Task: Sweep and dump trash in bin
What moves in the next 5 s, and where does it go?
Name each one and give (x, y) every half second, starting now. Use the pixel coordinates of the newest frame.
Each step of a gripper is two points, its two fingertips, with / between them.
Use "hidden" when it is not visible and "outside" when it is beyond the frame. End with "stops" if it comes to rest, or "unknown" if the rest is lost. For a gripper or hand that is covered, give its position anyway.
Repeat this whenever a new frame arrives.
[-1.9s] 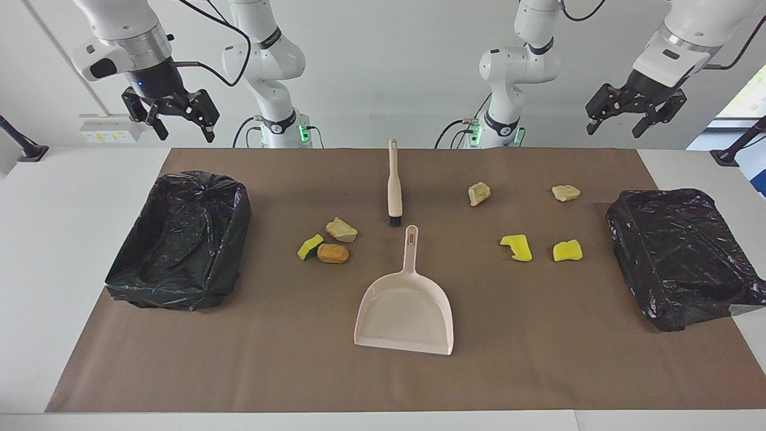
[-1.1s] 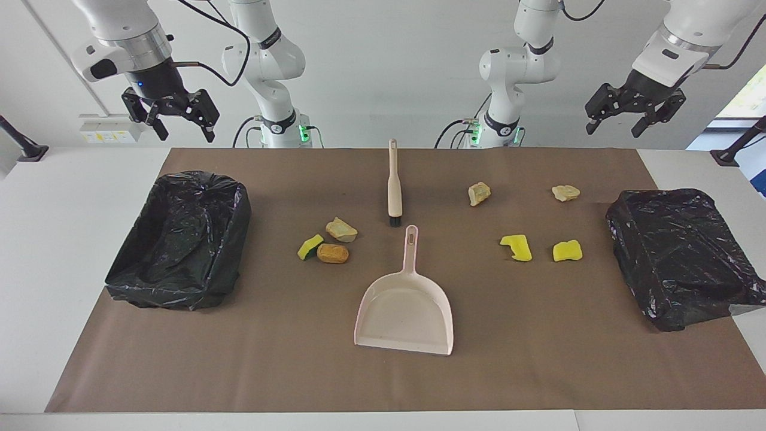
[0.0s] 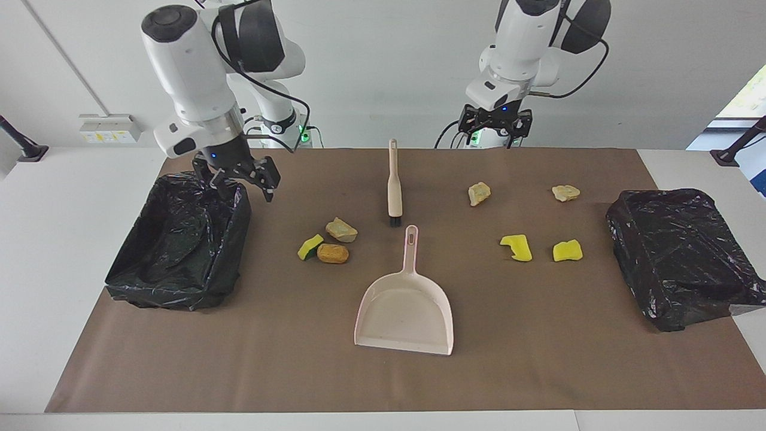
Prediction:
pink dustpan: (405, 304) (405, 304) (405, 304) (405, 304) (405, 304) (405, 304) (401, 305) (401, 299) (405, 275) (403, 238) (402, 216)
beige hand brush: (394, 184) (394, 184) hidden hidden (427, 182) (448, 183) (487, 199) (516, 213) (546, 199) (580, 177) (584, 169)
notched yellow sponge piece: (517, 247) (517, 247) (517, 247) (517, 247) (517, 247) (517, 247) (518, 247) (526, 251) stops
tan bread chunk: (479, 193) (479, 193) (479, 193) (479, 193) (479, 193) (479, 193) (495, 197) (507, 200) stops
robot's left gripper: (470, 142)/(506, 145) (409, 151)/(440, 154) (381, 161)/(409, 163) (385, 163)/(402, 164) (405, 158)/(412, 157) (449, 151)/(456, 151) (486, 167)/(494, 168) (521, 191)/(529, 193) (534, 161)/(543, 160) (563, 150)/(571, 146) (562, 144)/(569, 140)
robot's right gripper: (225, 193)/(266, 196) (308, 258)/(344, 266) (378, 254)/(413, 263) (393, 248)/(427, 255) (390, 245)/(424, 252) (400, 245)/(421, 249) (405, 245)/(419, 248) (400, 247)/(411, 249) (382, 217)/(394, 215) (357, 190)/(367, 185) (346, 188)/(351, 179)

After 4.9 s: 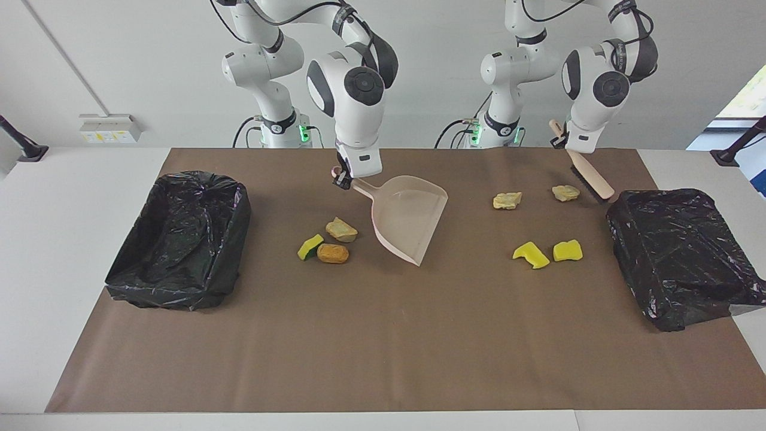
beige hand brush: (586, 168) (571, 182) (521, 205) (512, 215) (540, 227) (577, 276) (577, 280) (542, 251) (538, 227) (544, 221) (580, 231)
notched yellow sponge piece: (530, 254) (530, 254) (530, 254) (533, 272) (535, 277) (544, 287) (540, 284) (509, 261) (499, 250) stops
tan bread chunk: (507, 200) (507, 200) (492, 201) stops
pale oval bread piece: (565, 193) (558, 195) (508, 217) (493, 224) stops
robot's left gripper: (564, 144)/(572, 140) (548, 158)/(555, 154) (503, 179)/(511, 176) (496, 185)/(505, 182) (545, 202)/(555, 203) (580, 237)/(590, 240) (587, 247)/(597, 251) (559, 222)/(567, 227) (548, 190)/(557, 194) (583, 193)/(593, 193) (572, 202)/(580, 200)
robot's right gripper: (347, 186)/(353, 177) (331, 208)/(335, 198) (339, 211)/(342, 202) (353, 213)/(356, 204) stops

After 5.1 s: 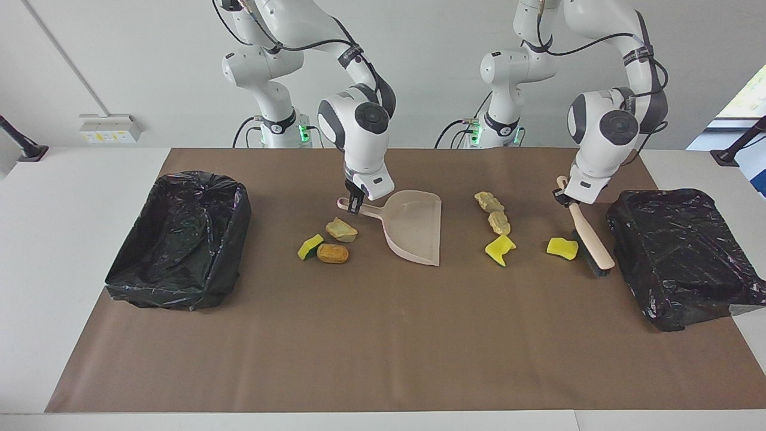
beige hand brush: (588, 233) (525, 243) (466, 227) (452, 204) (479, 198) (513, 193) (493, 208) (455, 215) (449, 186) (482, 169) (479, 187)
notched yellow sponge piece: (499, 249) (480, 248) (411, 222) (402, 217) stops
blocky yellow sponge piece: (563, 248) (505, 255) (429, 238) (414, 235) (414, 235) (414, 235) (414, 235) (414, 235) (400, 229) stops
tan bread chunk: (488, 201) (488, 201) (488, 201) (488, 201) (488, 201) (488, 201) (472, 205) stops
pale oval bread piece: (499, 223) (499, 223) (499, 223) (499, 223) (499, 223) (499, 223) (490, 232) (445, 237) (435, 231) stops
robot's left gripper: (564, 206)/(573, 203) (513, 211)/(522, 211) (460, 197)/(469, 198) (452, 173)/(460, 174) (486, 166)/(494, 162) (488, 171)/(495, 167) (463, 192)/(471, 191) (429, 180)/(437, 181) (440, 155)/(448, 154) (458, 146)/(464, 142) (456, 164)/(462, 160)

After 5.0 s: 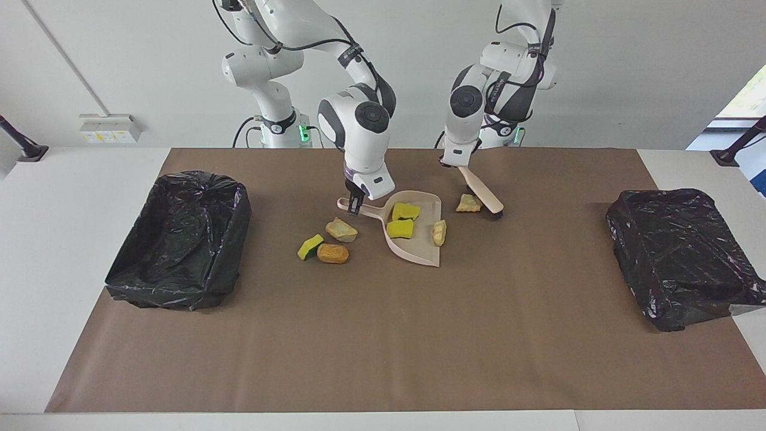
pink dustpan: (406, 225) (406, 225) (406, 225) (406, 225) (406, 225) (406, 225) (401, 226) (378, 226) (312, 220) (251, 221) (186, 211)
beige hand brush: (479, 187) (461, 216) (446, 217) (428, 212) (433, 211) (442, 202) (450, 182) (439, 161) (419, 161) (411, 160) (409, 159)
notched yellow sponge piece: (406, 212) (406, 212) (405, 212) (399, 213) (400, 213) (401, 214) (395, 214) (370, 213) (306, 204) (249, 203) (186, 194)
blocky yellow sponge piece: (400, 229) (400, 229) (400, 229) (399, 229) (399, 229) (400, 230) (392, 231) (365, 232) (295, 225) (233, 224) (168, 212)
tan bread chunk: (469, 204) (445, 213) (436, 211) (418, 209) (421, 210) (423, 210) (417, 211) (398, 209) (338, 202) (285, 206) (222, 199)
pale oval bread piece: (438, 232) (438, 232) (432, 233) (415, 231) (420, 233) (423, 235) (416, 236) (392, 236) (321, 231) (256, 233) (192, 223)
robot's left gripper: (456, 165)/(462, 161) (445, 190)/(453, 189) (424, 185)/(432, 186) (424, 185)/(432, 185) (429, 180)/(437, 180) (447, 155)/(455, 154) (451, 141)/(459, 140) (431, 135)/(439, 134) (410, 137)/(417, 136) (402, 135)/(410, 134) (401, 136)/(408, 136)
robot's right gripper: (354, 215)/(356, 206) (354, 215)/(356, 206) (354, 215)/(356, 206) (354, 215)/(356, 206) (354, 215)/(356, 206) (354, 216)/(356, 207) (347, 219)/(350, 209) (316, 215)/(321, 205) (248, 198)/(256, 188) (161, 188)/(173, 179) (81, 165)/(94, 157)

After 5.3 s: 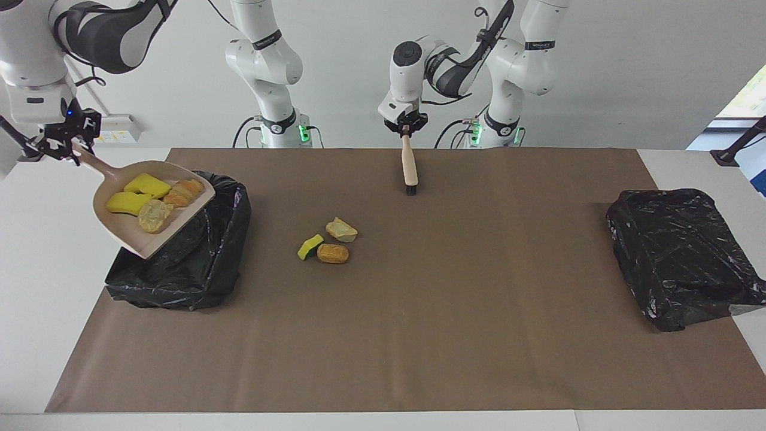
pink dustpan: (147, 204) (119, 213) (114, 212) (109, 197) (128, 185) (215, 212) (339, 254) (383, 265) (420, 276) stops
notched yellow sponge piece: (147, 187) (132, 201) (154, 208) (164, 214) (162, 218) hidden (162, 218) stops
blocky yellow sponge piece: (128, 204) (122, 219) (147, 227) (159, 235) stops
tan bread chunk: (183, 193) (166, 208) (185, 216) stops
pale oval bread piece: (154, 215) (151, 228) (171, 237) (181, 244) stops
robot's left gripper: (398, 138)/(413, 137) (398, 146)/(425, 145) (433, 155)/(467, 156) (492, 156)/(533, 157) (538, 141)/(581, 142) (547, 139)/(590, 140) (553, 137)/(598, 141) (564, 135)/(608, 138) (565, 134)/(609, 137) (565, 134)/(608, 137) (537, 166)/(581, 172)
robot's right gripper: (53, 165)/(65, 157) (37, 178)/(46, 168) (38, 182)/(45, 172) (18, 146)/(29, 136) (95, 130)/(111, 125) (241, 163)/(255, 161) (337, 195)/(350, 195) (403, 217)/(415, 217) (412, 226)/(423, 227) (395, 218)/(426, 220) (374, 162)/(409, 164)

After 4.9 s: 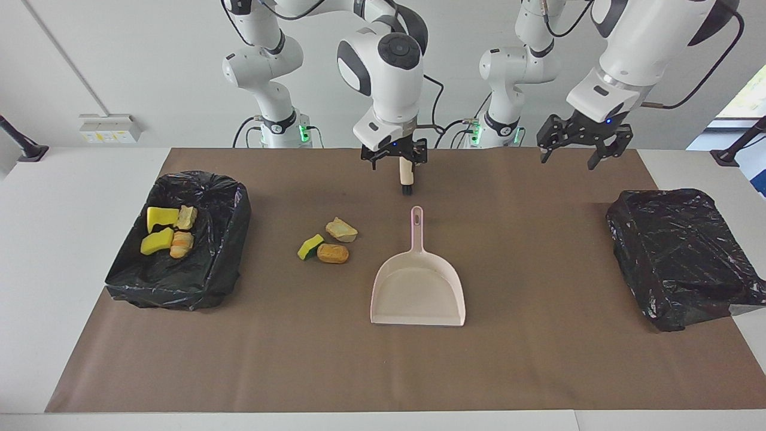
pink dustpan: (418, 280) (418, 280) (418, 280) (418, 280) (417, 281) (416, 288) (433, 295) (429, 281) (420, 257) (412, 247) (408, 237)
beige hand brush: (406, 157) (406, 157) (406, 157) (406, 157) (406, 157) (406, 157) (403, 157) (387, 154) (365, 150) (333, 171) (281, 227)
robot's left gripper: (546, 158)/(590, 163) (470, 215)/(509, 224) (422, 237)/(457, 246) (401, 236)/(432, 245) (407, 241)/(428, 245) (422, 247)/(434, 250) (462, 255)/(472, 263) (467, 245)/(474, 254) (446, 224)/(450, 233) (442, 220)/(446, 228) (443, 215)/(446, 224)
robot's right gripper: (377, 171)/(412, 173) (367, 140)/(402, 142) (378, 127)/(409, 127) (380, 132)/(408, 134) (391, 134)/(417, 137) (389, 133)/(415, 135) (397, 135)/(406, 136) (391, 129)/(399, 130) (343, 126)/(351, 127) (292, 172)/(301, 173) (279, 205)/(287, 205)

